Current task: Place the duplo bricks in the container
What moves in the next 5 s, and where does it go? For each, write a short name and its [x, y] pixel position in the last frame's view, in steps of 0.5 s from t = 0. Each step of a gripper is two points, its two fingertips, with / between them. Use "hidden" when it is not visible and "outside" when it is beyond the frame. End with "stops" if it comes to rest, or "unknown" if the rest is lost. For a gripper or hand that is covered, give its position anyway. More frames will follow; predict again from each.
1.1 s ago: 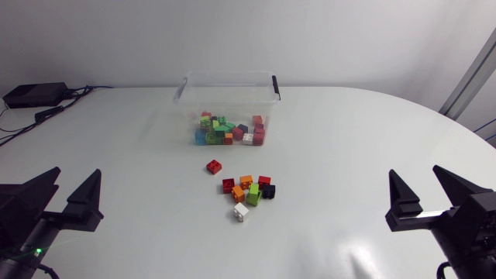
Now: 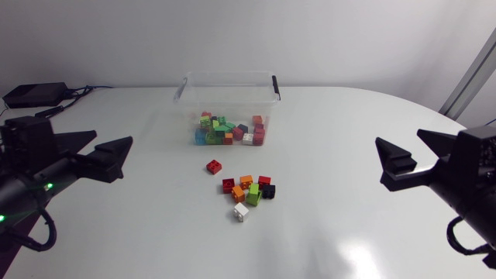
red duplo brick: [214, 167] [214, 167] [214, 167] [215, 167] [215, 167] [211, 146] [205, 118] [205, 82] [215, 78] [224, 108] [229, 126]
black duplo brick: [269, 191] [269, 191] [269, 191] [269, 191] [269, 191] [269, 191] [269, 193] [270, 179] [265, 138] [248, 95] [239, 87]
robot's left gripper: [99, 137]/[137, 144] [157, 153]/[183, 168] [191, 161]/[208, 177] [202, 162]/[216, 174] [212, 169]/[219, 177] [209, 160]/[215, 166] [203, 123]/[209, 130] [201, 75]/[209, 80] [199, 67]/[213, 73] [178, 46]/[203, 58] [170, 86]/[193, 107]
robot's right gripper: [369, 144]/[412, 136] [338, 157]/[372, 148] [331, 166]/[359, 151] [303, 187]/[322, 163] [288, 196]/[301, 169] [275, 203]/[281, 178] [267, 203]/[269, 192] [274, 198]/[275, 191] [267, 148]/[269, 142] [242, 82]/[247, 77] [233, 81]/[243, 74]

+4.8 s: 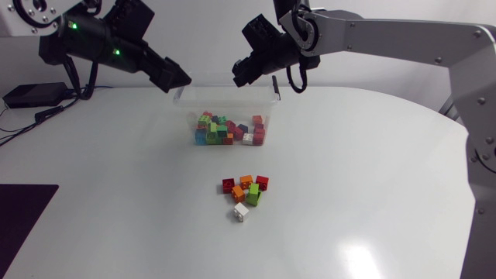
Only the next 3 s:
black duplo brick: [238, 70] [240, 114] [241, 122] stops
dark red duplo brick: [229, 185] [229, 185] [229, 185] [229, 185] [229, 185] [226, 184] [214, 177]
robot's left gripper: [168, 70]/[192, 87] [187, 122]/[204, 149] [208, 163]/[214, 192] [222, 173]/[226, 200] [229, 183]/[230, 197] [229, 189]/[229, 198] [211, 170]/[212, 180]
robot's right gripper: [235, 78]/[240, 74] [239, 83]/[260, 69] [271, 109]/[291, 88] [276, 169]/[291, 144] [267, 195]/[278, 170] [261, 197]/[270, 175] [258, 191]/[262, 180]

